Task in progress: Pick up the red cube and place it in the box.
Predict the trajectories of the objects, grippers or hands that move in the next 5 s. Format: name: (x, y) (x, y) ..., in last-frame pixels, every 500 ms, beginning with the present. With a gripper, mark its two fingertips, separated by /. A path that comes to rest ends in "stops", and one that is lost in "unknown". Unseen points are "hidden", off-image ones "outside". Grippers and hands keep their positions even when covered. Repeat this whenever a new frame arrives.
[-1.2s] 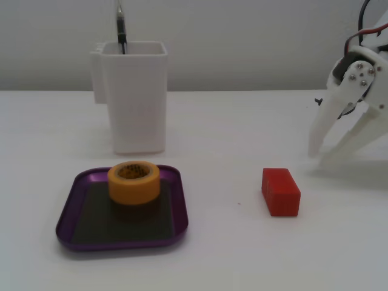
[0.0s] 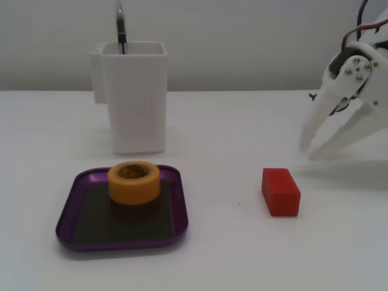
red cube: (281, 192) (281, 192) (281, 192) (281, 192) (281, 188) (281, 168) (233, 131) (175, 148) (130, 196) (132, 205) (130, 210)
white robot gripper: (303, 149)/(310, 158) (290, 113)/(298, 123) (266, 114)/(300, 126) (235, 161)/(312, 174) (241, 189)/(313, 197) (254, 176)/(300, 178) (204, 134)/(252, 142) (146, 149)/(193, 160) (105, 199)/(146, 209) (107, 206)/(151, 214) (102, 176)/(153, 192)

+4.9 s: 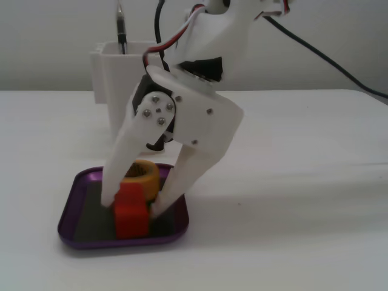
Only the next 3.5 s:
white robot gripper: (105, 205)/(152, 216) (90, 59)/(158, 95) (158, 79)/(212, 116) (226, 98)/(266, 137) (265, 118)/(291, 148) (290, 143)/(296, 153) stops

